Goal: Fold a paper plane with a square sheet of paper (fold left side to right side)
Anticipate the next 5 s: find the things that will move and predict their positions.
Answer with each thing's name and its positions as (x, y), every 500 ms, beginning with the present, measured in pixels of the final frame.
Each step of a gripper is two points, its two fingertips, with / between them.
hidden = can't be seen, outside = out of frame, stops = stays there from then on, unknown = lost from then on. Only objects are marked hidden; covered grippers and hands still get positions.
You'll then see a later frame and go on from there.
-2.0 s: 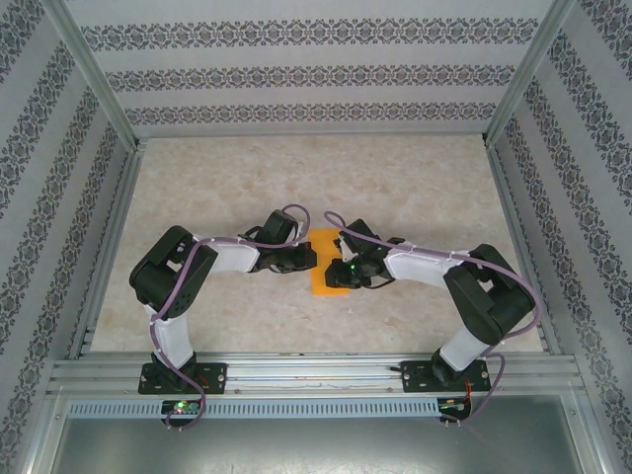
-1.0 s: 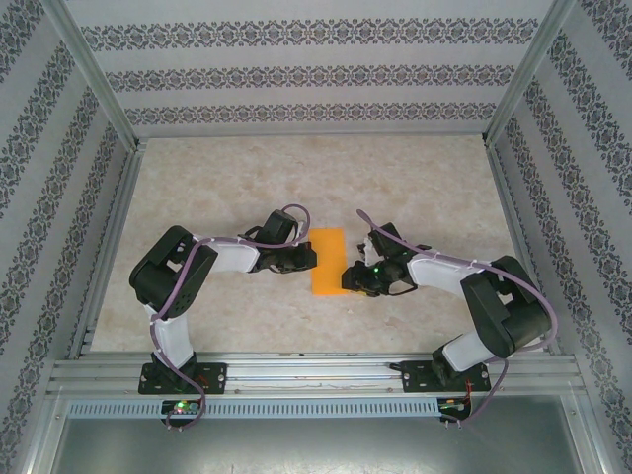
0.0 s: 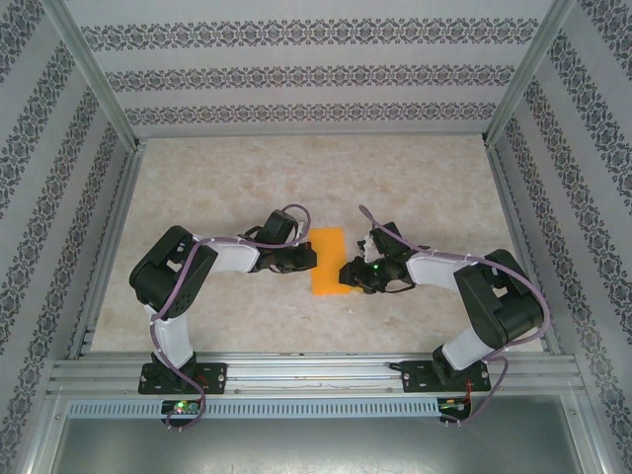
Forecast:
robot's left gripper: (316, 264)/(316, 264) (316, 264)/(316, 264) (315, 263)/(317, 263) (316, 254)/(330, 261) (341, 280)/(357, 300) (338, 280)/(344, 288) (336, 286)/(337, 286) (328, 281)/(328, 281) (332, 277)/(333, 277) (329, 275)/(329, 276) (317, 272)/(318, 272)
robot's right gripper: (339, 282)/(347, 286) (338, 269)/(345, 274) (340, 262)/(342, 263) (342, 261)/(342, 261) (342, 260)/(342, 260) (342, 259)/(342, 259) (348, 243)/(354, 248) (356, 274)/(356, 275) (345, 290)/(345, 290) stops

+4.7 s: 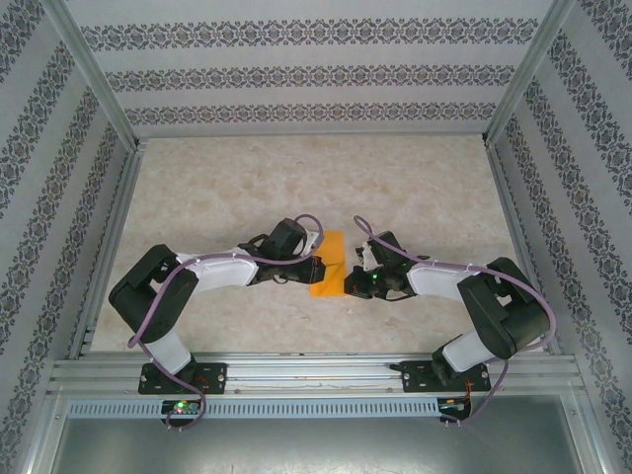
robot's left gripper: (324, 274)/(324, 274) (315, 274)/(316, 274) (316, 269)/(316, 269) stops
robot's right gripper: (345, 291)/(345, 291) (345, 291)/(345, 291) (345, 291)/(345, 291) (345, 291)/(345, 291) (345, 291)/(345, 291) (345, 291)/(345, 291) (347, 291)/(347, 291) (333, 273)/(333, 273) (322, 269)/(322, 269) (324, 274)/(324, 274) (325, 275)/(325, 275)

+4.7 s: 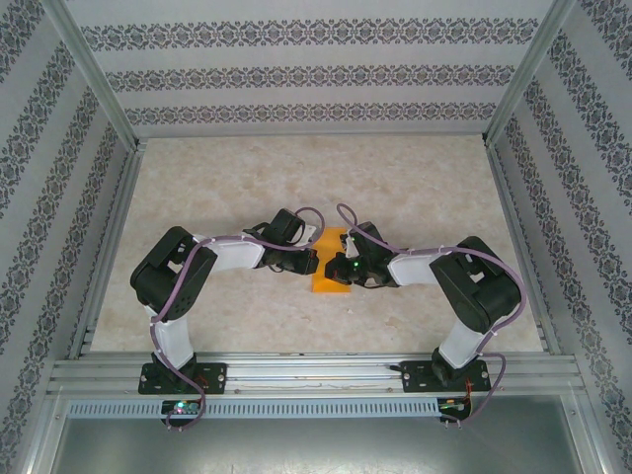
robot's left gripper: (316, 267)/(316, 267) (311, 261)/(316, 262) (314, 278)/(316, 278) (319, 288)/(321, 288) (318, 290)/(319, 290) (317, 293)/(318, 293) (315, 285)/(315, 285) stops

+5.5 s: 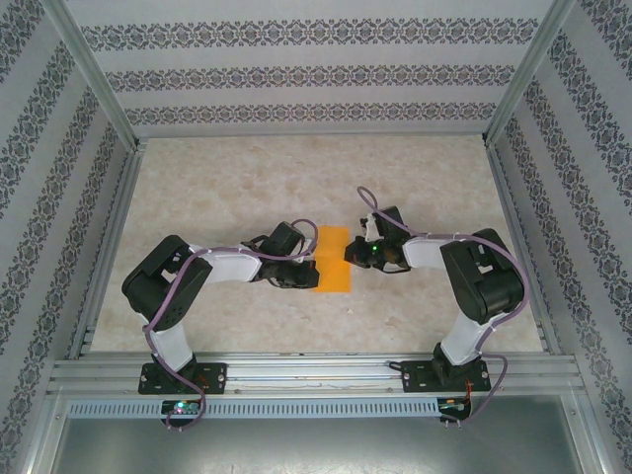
robot's left gripper: (316, 284)/(316, 284) (317, 284)/(317, 284) (317, 284)/(317, 284) (320, 279)/(320, 279) (329, 275)/(329, 275) (327, 277)/(328, 277) (318, 287)/(318, 287) (305, 292)/(308, 292) (309, 261)/(321, 261) (319, 258)/(325, 258) (316, 255)/(324, 255)
robot's right gripper: (346, 257)/(346, 257) (348, 246)/(348, 246) (337, 263)/(337, 263) (337, 263)/(337, 263) (337, 263)/(337, 263) (337, 263)/(337, 263) (338, 264)/(338, 264) (337, 262)/(341, 263) (351, 241)/(370, 249) (355, 255)/(374, 262) (354, 257)/(372, 265)

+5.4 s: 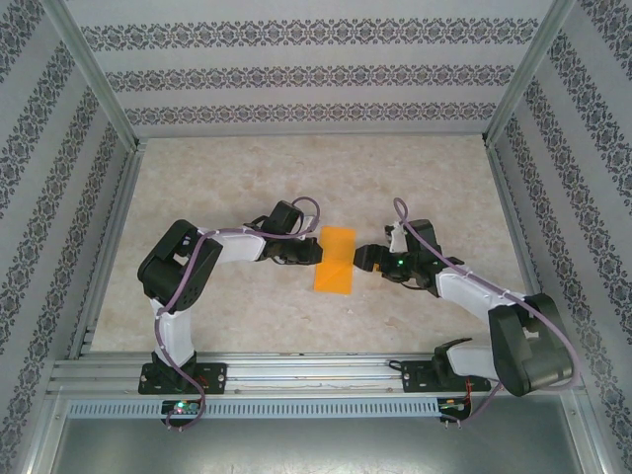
orange paper sheet: (335, 260) (333, 261) (332, 260) (333, 233) (333, 207) (333, 187) (329, 192) (311, 213) (283, 244) (285, 263) (296, 275)
robot's left gripper: (320, 259)/(322, 259) (318, 253)/(318, 253) (316, 253)/(316, 253) (289, 231)/(308, 232) (280, 217)/(298, 224) (309, 220)/(317, 223) (316, 218)/(318, 219) (305, 227)/(305, 227) (274, 262)/(275, 262) (268, 286)/(268, 286) (300, 292)/(304, 292)
robot's right gripper: (354, 259)/(371, 267) (334, 261)/(348, 268) (326, 258)/(331, 261) (336, 241)/(336, 241) (341, 203)/(341, 203) (328, 200)/(328, 200) (325, 202)/(326, 201) (355, 203)/(363, 200) (392, 225)/(423, 234) (401, 228)/(432, 240) (399, 235)/(429, 246)

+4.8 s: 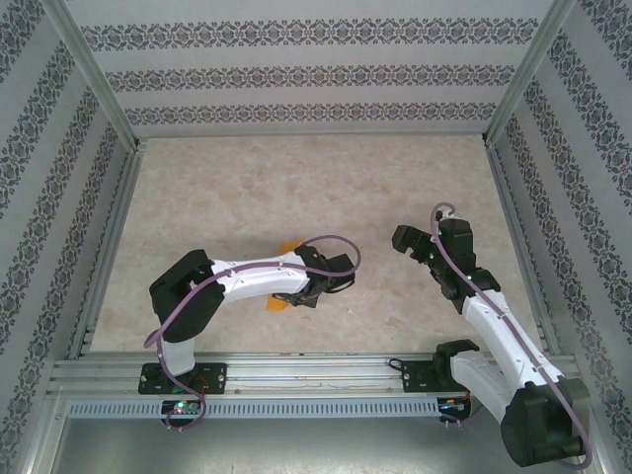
orange paper sheet: (286, 275) (306, 274) (311, 273) stops
robot's left gripper: (288, 292)/(289, 292) (312, 290)/(323, 291) (321, 273)/(339, 272) (277, 235)/(297, 234) (252, 244)/(273, 242) (253, 243)/(274, 240) (258, 246)/(279, 244) (261, 247)/(281, 245) (282, 262)/(297, 259) (290, 276)/(301, 273) (293, 278)/(301, 276)
robot's right gripper: (401, 232)/(431, 244) (398, 237)/(428, 248) (393, 243)/(422, 254) (386, 245)/(407, 254) (359, 263)/(378, 269) (336, 268)/(348, 271) (326, 267)/(326, 267) (328, 273)/(328, 273) stops

